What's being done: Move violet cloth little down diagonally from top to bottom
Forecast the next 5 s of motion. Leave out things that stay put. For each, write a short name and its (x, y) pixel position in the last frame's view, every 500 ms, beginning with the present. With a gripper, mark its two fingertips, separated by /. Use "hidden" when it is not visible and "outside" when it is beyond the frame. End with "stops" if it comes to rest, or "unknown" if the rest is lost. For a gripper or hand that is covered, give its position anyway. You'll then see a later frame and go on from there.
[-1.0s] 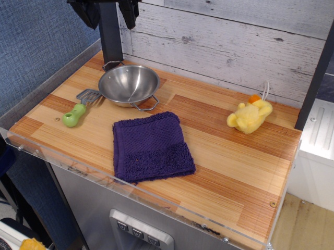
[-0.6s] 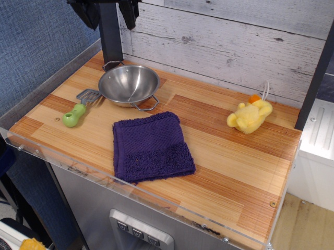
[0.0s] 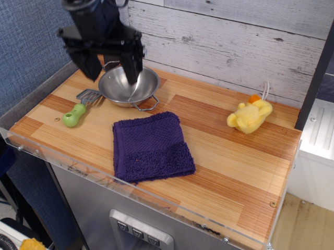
violet folded cloth: (151, 148) (151, 148) (151, 148) (152, 147) (156, 145) (183, 143) (219, 153) (232, 169) (230, 186) stops
yellow plush duck: (250, 115) (250, 115) (250, 115) (250, 115) (250, 115) (250, 115) (262, 117) (269, 118) stops
black robot gripper: (94, 81)/(133, 84) (100, 125)/(138, 135) (114, 135)/(151, 146) (127, 140)/(162, 151) (133, 141)/(168, 152) (161, 139)/(196, 150) (195, 146)/(231, 160) (208, 160)/(246, 178) (205, 176)/(244, 197) (201, 158)/(243, 176) (197, 139)/(242, 154)

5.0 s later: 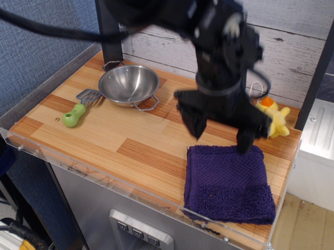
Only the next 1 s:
black robot gripper: (197, 139)/(242, 154) (188, 113)/(236, 124) (180, 86)/(230, 94)

